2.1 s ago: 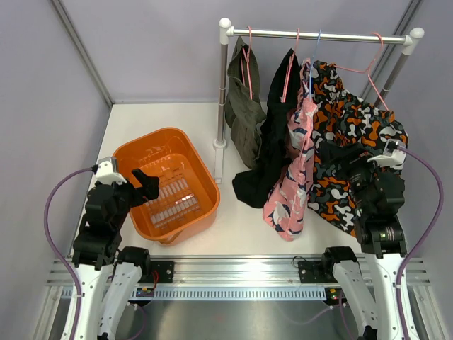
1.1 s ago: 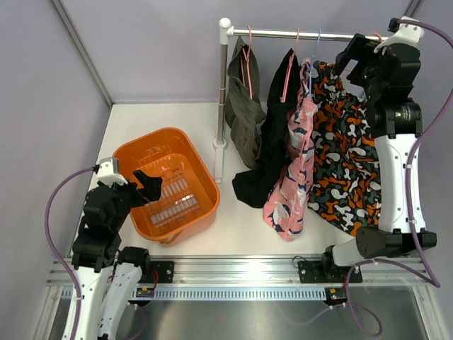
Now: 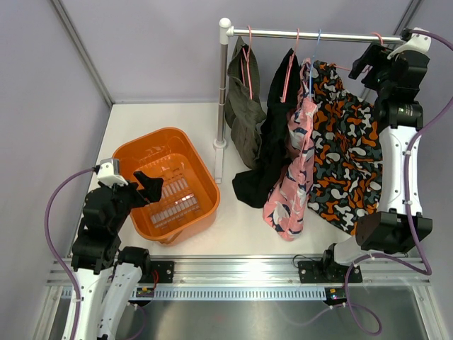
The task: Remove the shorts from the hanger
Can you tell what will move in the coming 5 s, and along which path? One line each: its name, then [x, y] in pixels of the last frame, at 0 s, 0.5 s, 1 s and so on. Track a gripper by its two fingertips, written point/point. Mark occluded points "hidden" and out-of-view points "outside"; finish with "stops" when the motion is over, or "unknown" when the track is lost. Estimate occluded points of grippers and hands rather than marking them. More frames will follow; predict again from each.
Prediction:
orange camouflage shorts: [352, 157] [351, 157] [350, 157] [347, 155] [341, 150] [336, 147] [338, 152] [340, 171] [349, 163] [320, 155] [300, 179]
pink wire hanger: [363, 84] [362, 84] [360, 84] [358, 84] [355, 84] [355, 82] [362, 96] [372, 143] [405, 153] [374, 130] [308, 157]
pink shark-print shorts: [294, 163] [294, 163] [294, 163] [294, 163] [294, 162] [295, 161] [295, 161] [296, 161] [296, 161] [296, 161] [300, 155]
robot's left gripper: [138, 183]/[161, 178] [138, 183]/[161, 178] [138, 183]/[161, 178] [138, 183]/[161, 178] [138, 183]/[161, 178] [138, 183]/[161, 178] [139, 183]/[162, 178] [145, 183]/[168, 180] [151, 181]/[174, 181] [153, 181]/[175, 181] [157, 157]/[178, 160]
robot's right gripper: [356, 63]/[382, 72] [353, 66]/[367, 71] [352, 67]/[363, 71] [354, 68]/[363, 71] [350, 67]/[356, 69] [353, 66]/[354, 66] [366, 58]/[366, 58] [374, 117]/[375, 117] [432, 132]/[432, 132] [380, 99]/[380, 99] [295, 135]/[295, 135]

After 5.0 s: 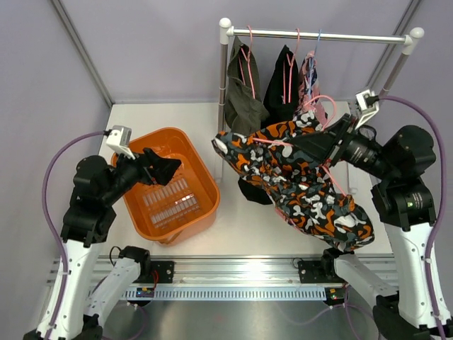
orange camouflage shorts: [299, 181] [292, 196] [291, 195] [290, 195] [286, 195] [280, 193] [283, 206] [267, 204] [202, 164] [151, 144] [166, 171]
pink wire hanger: [303, 159] [271, 163] [268, 161] [264, 159] [264, 160] [266, 164] [269, 155] [280, 142] [304, 137] [313, 149] [334, 154]
robot's left gripper: [159, 156]/[180, 160] [198, 157]/[221, 166] [208, 154]/[234, 160] [213, 150]/[235, 154] [224, 151]/[229, 151] [210, 134]/[210, 134] [224, 145]/[224, 145] [233, 167]/[233, 167] [138, 64]/[138, 64] [87, 27]/[87, 27] [158, 113]/[158, 113]
robot's right gripper: [291, 138]/[292, 138] [254, 147]/[254, 147] [248, 145]/[249, 144] [248, 141]/[248, 140] [246, 143]/[247, 142] [253, 146]/[253, 145] [269, 138]/[269, 138] [270, 110]/[270, 110] [308, 100]/[308, 100] [307, 115]/[308, 115] [318, 124]/[319, 124]

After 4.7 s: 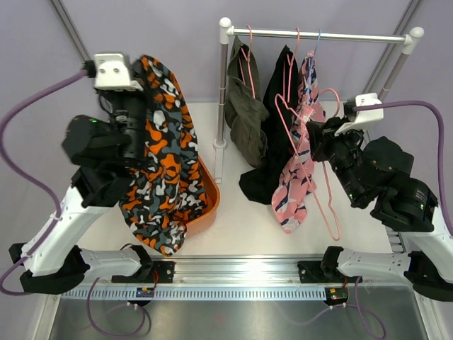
orange camouflage shorts: [161, 161] [171, 179] [174, 190] stops
pink wire hanger: [314, 156] [352, 153] [365, 152] [360, 154] [356, 132] [351, 115] [355, 101] [356, 87] [357, 86] [361, 87] [360, 84]
robot's left gripper: [139, 59]/[139, 59] [164, 161]/[164, 161] [174, 202]/[175, 201] [161, 184]/[182, 172] [147, 168]/[172, 162] [147, 171]/[175, 172] [148, 179]/[176, 182] stops
robot's right gripper: [309, 122]/[309, 122] [338, 121]/[338, 120] [364, 114]/[364, 114] [356, 121]/[356, 121] [360, 101]/[361, 101] [350, 90]/[351, 90] [356, 75]/[356, 76] [362, 55]/[363, 55] [358, 61]/[359, 62] [358, 65]/[367, 67] [369, 71]/[384, 77]

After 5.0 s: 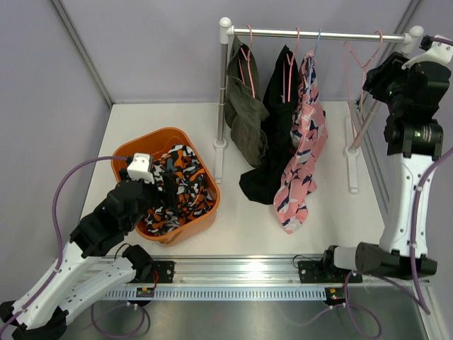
pink shark-print shorts: [303, 152] [303, 152] [303, 152] [303, 152] [303, 152] [303, 152] [302, 152] [310, 144] [322, 168] [321, 191] [307, 209]
blue wire hanger: [310, 84] [310, 84] [310, 84] [310, 84] [310, 84] [310, 84] hidden hidden [360, 117] [363, 143] [323, 153]
robot's left gripper: [150, 181]/[177, 184] [149, 181]/[176, 184] [148, 181]/[176, 185] [148, 181]/[176, 185] [148, 181]/[176, 185] [148, 181]/[175, 185] [148, 182]/[176, 186] [148, 182]/[176, 186] [149, 182]/[176, 186] [151, 179]/[178, 183] [181, 139]/[208, 147]
robot's right gripper: [370, 72]/[385, 78] [319, 71]/[334, 73] [304, 73]/[319, 75] [304, 57]/[319, 59] [306, 60]/[316, 61] [307, 62]/[313, 63] [314, 63]/[314, 63] [330, 60]/[330, 60] [353, 86]/[353, 86] [364, 126]/[364, 126] [316, 135]/[316, 135]

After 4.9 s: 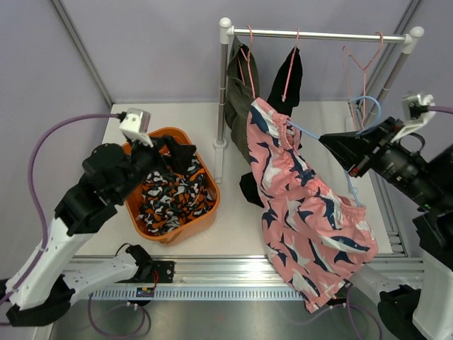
pink shark-print shorts: [308, 209] [301, 212] [304, 215] [303, 215] [306, 214] [310, 215] [311, 220] [307, 223] [297, 234] [271, 220] [170, 124]
blue wire hanger: [327, 152] [299, 157] [301, 156] [301, 156] [307, 167] [306, 165] [300, 142] [304, 119] [311, 109] [315, 110] [329, 120]
robot's left gripper: [169, 140]/[196, 147] [222, 136]/[249, 146] [252, 135]/[279, 145] [259, 139]/[263, 140] [249, 124]/[249, 124] [255, 135]/[255, 135] [273, 177]/[273, 177] [265, 199]/[265, 199] [261, 198]/[261, 198] [249, 152]/[249, 152] [72, 6]/[72, 6]
robot's right gripper: [322, 134]/[322, 134] [292, 140]/[292, 140] [295, 140]/[296, 140] [296, 140]/[297, 140] [305, 147]/[305, 147] [302, 143]/[302, 143] [297, 124]/[298, 124] [302, 96]/[302, 96] [316, 82]/[317, 82] [317, 80]/[317, 80] [335, 92]/[336, 92]

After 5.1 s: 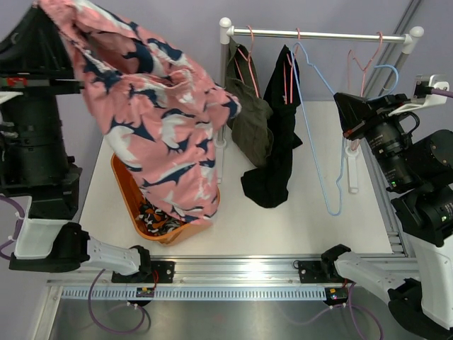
pink shark-print shorts: [154, 110] [155, 149] [153, 177] [156, 187] [159, 187] stops
blue wire hanger: [331, 122] [331, 131] [331, 138] [327, 144] [327, 148] [337, 146] [340, 133] [344, 103] [340, 90] [339, 84] [335, 83]
robot's left gripper: [45, 1]/[45, 1] [148, 61]/[149, 61] [152, 101]/[152, 101] [161, 188]/[161, 188] [160, 171]/[169, 162] [145, 159]/[164, 144] [144, 151]/[167, 144] [158, 161]/[181, 161] [159, 164]/[183, 164] stops
robot's right gripper: [337, 92]/[337, 92] [330, 101]/[331, 101] [332, 110]/[333, 110] [330, 113]/[331, 113] [326, 118]/[326, 118] [338, 123]/[338, 123] [338, 116]/[338, 116] [344, 75]/[344, 75] [338, 67]/[339, 67] [337, 60]/[337, 60] [332, 60]/[332, 60]

